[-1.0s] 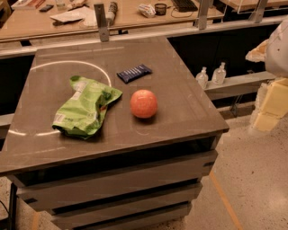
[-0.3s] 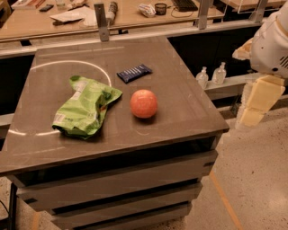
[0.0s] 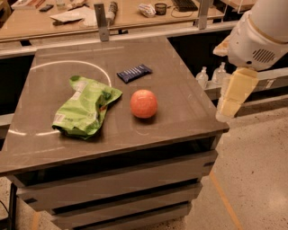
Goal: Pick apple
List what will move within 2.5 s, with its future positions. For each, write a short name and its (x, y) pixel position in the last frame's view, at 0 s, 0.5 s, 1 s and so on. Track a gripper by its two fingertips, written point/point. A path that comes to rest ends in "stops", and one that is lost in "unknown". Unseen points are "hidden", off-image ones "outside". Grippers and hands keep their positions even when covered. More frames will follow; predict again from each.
red apple: (144, 104) (144, 104) (144, 104) (144, 104) (142, 105) (138, 106)
robot gripper: (222, 119)/(214, 53) (192, 114)/(187, 56) (165, 119)/(162, 69) (150, 123)/(146, 81) (141, 123)/(137, 88) (135, 121)/(130, 92)

